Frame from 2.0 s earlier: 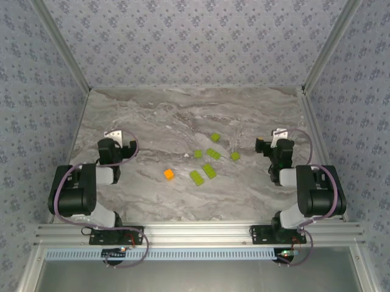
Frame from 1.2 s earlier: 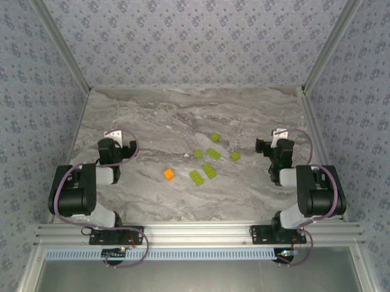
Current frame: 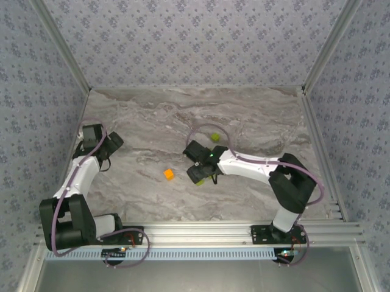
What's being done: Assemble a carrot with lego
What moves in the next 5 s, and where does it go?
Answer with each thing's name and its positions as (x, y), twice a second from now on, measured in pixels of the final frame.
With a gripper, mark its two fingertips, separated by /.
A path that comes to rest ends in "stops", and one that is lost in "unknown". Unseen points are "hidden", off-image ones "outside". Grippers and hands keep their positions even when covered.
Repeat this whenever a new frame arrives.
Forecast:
long green lego brick: (196, 178) (196, 178) (196, 178) (196, 178) hidden (170, 171) (169, 172) (167, 173) (166, 174) (166, 174) (170, 172)
robot's right gripper: (195, 174)/(209, 165) (194, 179)/(204, 172) (195, 180)/(203, 175) (192, 177)/(197, 174) (174, 173)/(180, 170) (168, 174)/(173, 171) (167, 174)/(172, 171) stops

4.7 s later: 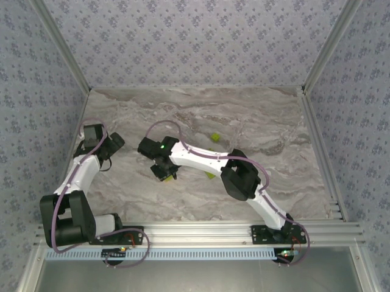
long green lego brick: (166, 174) (173, 171) (181, 167) (185, 165) stops
long green lego brick: (209, 171) (209, 171) (209, 171) (209, 171) (209, 171) (209, 171) (209, 171) (209, 171) (210, 168) (199, 161) (189, 158)
robot's right gripper: (164, 176)/(170, 172) (166, 178)/(171, 174) (174, 171)/(180, 167) (186, 167)/(191, 163) (186, 172)/(194, 166) (185, 165)/(199, 157) (207, 172)/(220, 165) (205, 172)/(215, 167) (208, 171)/(213, 168) (195, 156)/(201, 153) (186, 159)/(191, 156)

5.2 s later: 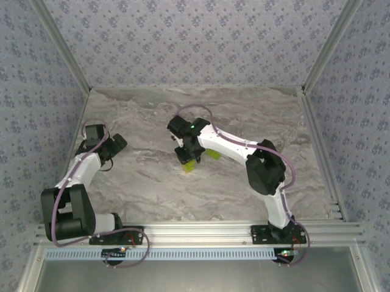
robot's right gripper: (185, 160)/(190, 157) (184, 163)/(189, 160) (182, 163)/(188, 160) (182, 164)/(188, 161) (183, 166)/(188, 163) (184, 167)/(189, 163) (182, 165)/(188, 161) (188, 168)/(193, 164) (184, 160)/(189, 157) (179, 163)/(185, 160) (176, 166)/(187, 158)

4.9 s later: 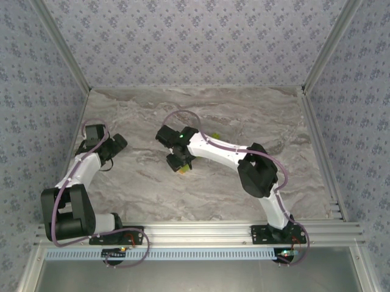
robot's right gripper: (177, 165)/(186, 158) (176, 157)/(190, 148) (193, 145)/(207, 142) (192, 151)/(203, 149) (194, 154)/(204, 153) (197, 154)/(203, 153) (189, 147)/(195, 143) (179, 158)/(184, 153) (180, 161)/(184, 157) stops

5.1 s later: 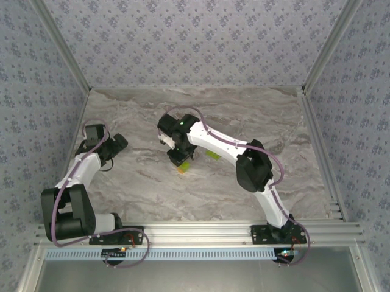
orange square lego brick: (182, 169) (182, 169) (182, 169) (183, 169) (184, 169) (187, 167) (189, 164) stops
long green lego brick: (182, 165) (182, 165) (182, 165) (183, 166) (184, 166) (187, 163) (189, 161) stops
long green lego brick: (181, 163) (181, 163) (182, 163) (183, 163) (184, 163) (187, 161) (190, 159) stops
robot's right gripper: (178, 163)/(183, 159) (179, 164)/(184, 160) (180, 166)/(184, 162) (180, 166)/(184, 161) (182, 161)/(187, 157) (185, 154)/(190, 150) (188, 156)/(194, 152) (187, 159)/(197, 152) (191, 148)/(205, 140) (212, 157)/(224, 149) (211, 158)/(221, 150)

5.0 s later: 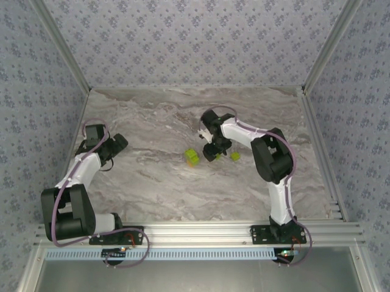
long green lego brick: (213, 154) (213, 154) (213, 154) (213, 153) (218, 147) (210, 146) (199, 148) (192, 149) (191, 151) stops
robot's right gripper: (211, 158)/(221, 150) (210, 157)/(219, 150) (210, 156)/(218, 150) (210, 155)/(214, 151) (215, 147)/(220, 145) (206, 143)/(211, 141) (192, 145)/(198, 143) (188, 150)/(193, 147) (188, 152)/(194, 149) stops

